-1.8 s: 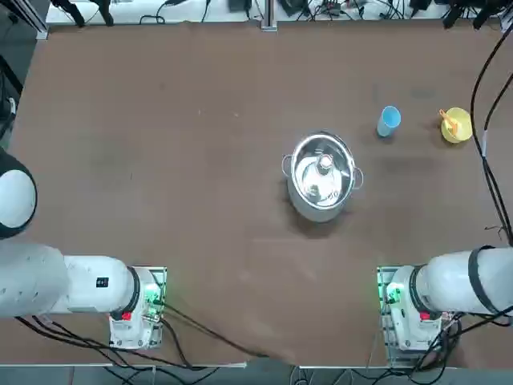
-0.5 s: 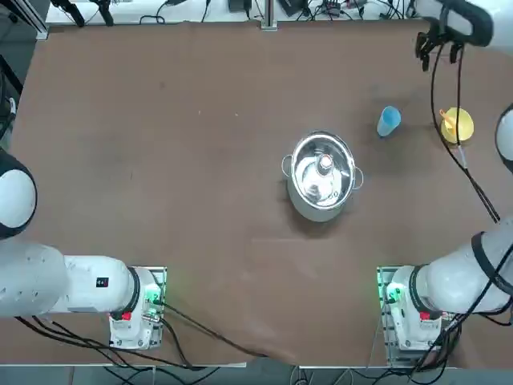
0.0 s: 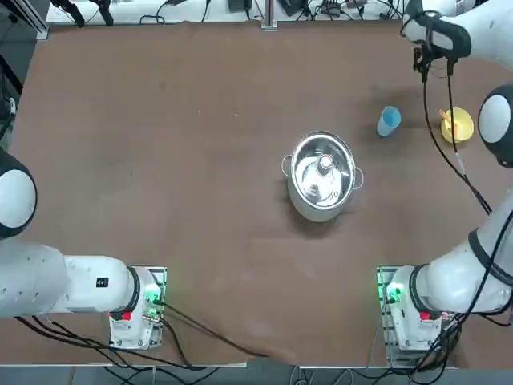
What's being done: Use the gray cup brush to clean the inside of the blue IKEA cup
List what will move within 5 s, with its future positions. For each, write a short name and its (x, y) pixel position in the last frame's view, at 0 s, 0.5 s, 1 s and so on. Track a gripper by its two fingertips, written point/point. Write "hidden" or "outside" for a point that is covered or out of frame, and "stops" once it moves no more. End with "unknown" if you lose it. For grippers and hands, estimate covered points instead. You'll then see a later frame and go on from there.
orange cup brush: (450, 123) (450, 123) (450, 123) (450, 123) (450, 123) (450, 123) (450, 123) (450, 121) (451, 103) (444, 87) (418, 81)
right gripper: (424, 82)/(450, 75) (425, 97)/(447, 91) (428, 103)/(450, 98) (432, 108)/(452, 104) (434, 113)/(452, 109) (435, 117)/(451, 113) (438, 118)/(449, 115) (442, 117)/(447, 115) (446, 94)/(451, 93) (442, 73)/(447, 73) (420, 66)/(425, 66)

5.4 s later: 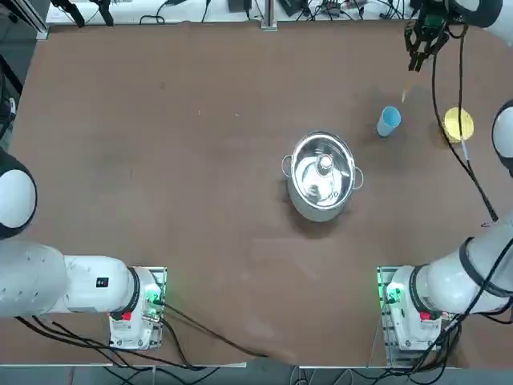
orange cup brush: (409, 85) (402, 98) (398, 106) (397, 111) (396, 115) (395, 113) (391, 111) (390, 117) (395, 119) (398, 117) (393, 114)
right gripper: (411, 70)/(417, 71) (405, 84)/(410, 85) (401, 94)/(406, 94) (401, 98)/(406, 99) (400, 102)/(405, 103) (399, 101)/(403, 101) (394, 99)/(399, 100) (390, 107)/(396, 107) (397, 109)/(402, 110) (402, 106)/(406, 107) (394, 103)/(399, 103)

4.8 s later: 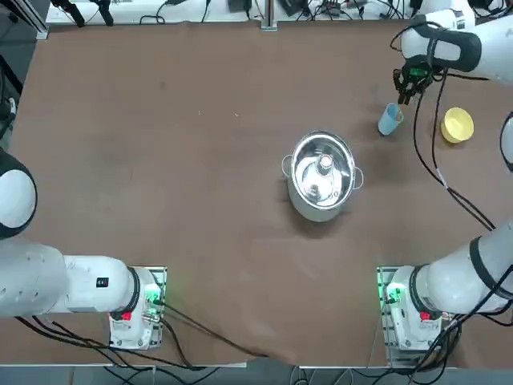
orange cup brush: (398, 115) (388, 114) (391, 113) (394, 111) (397, 110) (390, 113) (392, 120) (396, 119) (397, 113) (395, 98) (413, 87)
right gripper: (401, 103)/(406, 104) (388, 102)/(393, 103) (392, 100)/(397, 101) (395, 98)/(401, 99) (399, 95)/(405, 97) (390, 99)/(396, 101) (394, 107)/(398, 109) (398, 107)/(404, 108) (400, 100)/(405, 101) (397, 84)/(402, 86) (415, 71)/(421, 72)

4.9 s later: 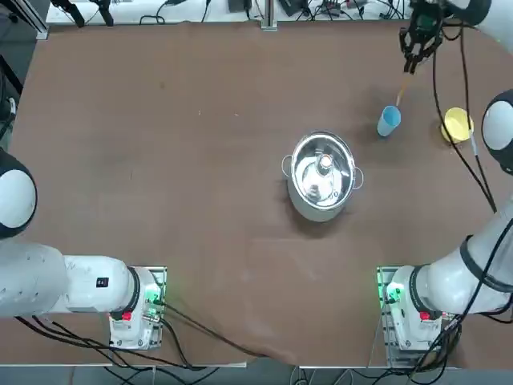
orange cup brush: (403, 88) (442, 85) (448, 99) (454, 114) (455, 120) (454, 123) (453, 123) stops
right gripper: (406, 71)/(412, 73) (442, 71)/(449, 71) (449, 86)/(455, 85) (456, 101)/(462, 100) (456, 107)/(462, 106) (455, 111)/(461, 110) (451, 116)/(464, 113) (439, 111)/(461, 107) (430, 91)/(454, 88) (421, 67)/(446, 66) (424, 33)/(451, 33)

